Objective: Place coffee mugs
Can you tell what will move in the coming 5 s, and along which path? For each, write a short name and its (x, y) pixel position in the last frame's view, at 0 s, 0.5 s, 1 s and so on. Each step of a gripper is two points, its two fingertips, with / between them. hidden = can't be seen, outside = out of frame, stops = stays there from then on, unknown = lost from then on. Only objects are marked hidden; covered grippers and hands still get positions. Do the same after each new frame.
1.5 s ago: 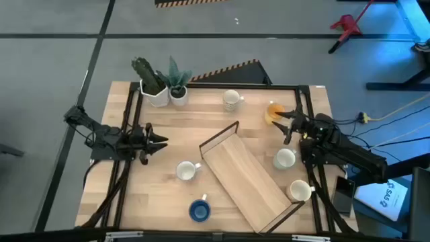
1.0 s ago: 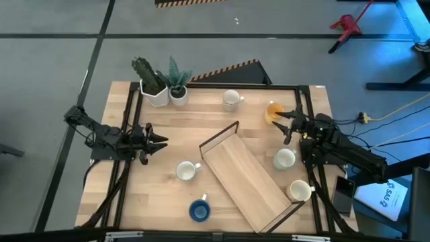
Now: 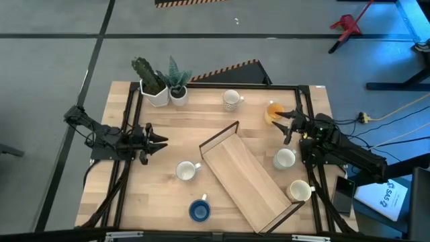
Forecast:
blue mug: (200, 210) (200, 210) (200, 210) (200, 210) (200, 210) (200, 210) (200, 210) (200, 210) (200, 210) (201, 207) (206, 196)
robot's left gripper: (167, 140)/(166, 144) (166, 138)/(166, 142) (164, 130)/(164, 134) (155, 116)/(153, 118) (153, 111)/(152, 112) (154, 114)/(152, 115) (154, 115)/(152, 116) (156, 116)/(154, 118) stops
robot's right gripper: (272, 122)/(275, 114) (272, 119)/(275, 111) (276, 113)/(279, 105) (287, 99)/(289, 90) (257, 118)/(251, 107) (224, 167)/(218, 155) (215, 200)/(208, 191) (213, 209)/(205, 204) (216, 208)/(207, 206) (212, 208)/(204, 208) (212, 201)/(207, 201)

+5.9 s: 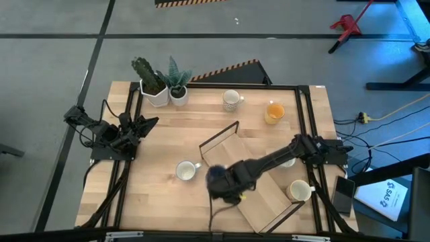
blue mug: (216, 175) (216, 153) stops
robot's right gripper: (227, 176)/(227, 176) (227, 160)/(227, 160) (227, 158)/(227, 158) (226, 158)/(226, 158) (226, 158)/(224, 158) (226, 159)/(221, 157) (222, 158)/(216, 155) (201, 177)/(195, 174) (191, 184)/(186, 182) (189, 181)/(184, 178) (194, 178)/(189, 174)

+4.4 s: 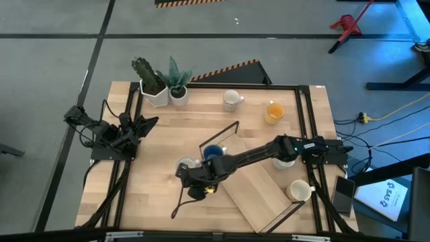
white mug: (187, 167) (187, 167) (187, 168) (186, 177) (206, 176) (230, 172) (249, 167) (238, 177) (237, 179) stops
robot's right gripper: (191, 183)/(186, 180) (192, 178)/(187, 175) (194, 175)/(191, 173) (192, 182)/(192, 182) (222, 193)/(222, 193) (238, 194)/(238, 194) (255, 180)/(255, 180) (244, 188)/(244, 188) stops

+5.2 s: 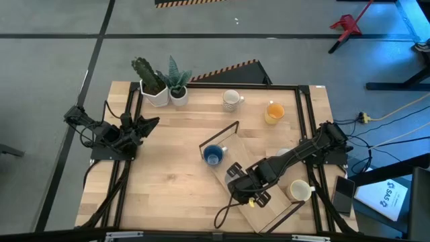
pale green mug: (284, 159) (284, 159) (284, 159) hidden hidden (284, 159) (284, 159) (284, 158) (282, 156) (277, 157) (266, 187)
robot's right gripper: (241, 188)/(241, 188) (241, 188)/(240, 187) (241, 192)/(237, 187) (261, 182)/(257, 175) (281, 168)/(281, 161) (280, 171)/(280, 164) (281, 169)/(281, 162) (280, 169)/(281, 163) (282, 165)/(282, 165) (275, 168)/(275, 168) (271, 204)/(271, 204)

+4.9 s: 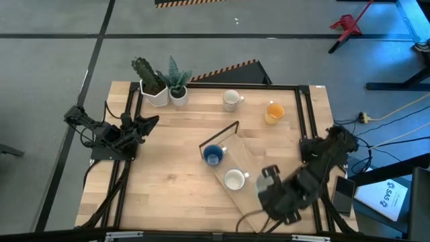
pale green mug: (267, 184) (263, 197) (260, 206) (262, 210) (261, 210) (260, 210) hidden hidden hidden hidden hidden
robot's right gripper: (271, 198)/(271, 198) (265, 217)/(265, 217) (261, 222)/(261, 222) (261, 226)/(261, 226) (259, 223)/(259, 223) (257, 222)/(257, 222) (258, 223)/(258, 223) (255, 223)/(255, 223) (254, 222)/(254, 222) (249, 223)/(253, 219) (249, 223)/(253, 218)

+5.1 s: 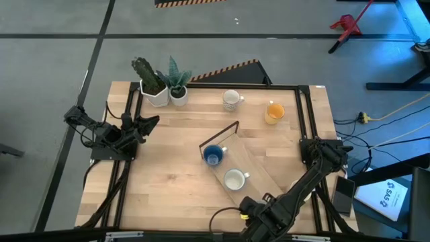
cream mug: (300, 191) (300, 191) hidden (300, 191) (300, 191) (300, 191) (300, 191) (299, 191) (301, 188) (306, 175) hidden
robot's right gripper: (251, 223)/(254, 218) (257, 213)/(260, 207) (255, 196)/(257, 190) (269, 135)/(271, 129) (298, 172)/(299, 170) (299, 182)/(301, 172) (299, 184)/(300, 176) (299, 184)/(300, 177) (302, 181)/(302, 181) (301, 166)/(301, 166) (285, 171)/(285, 171)

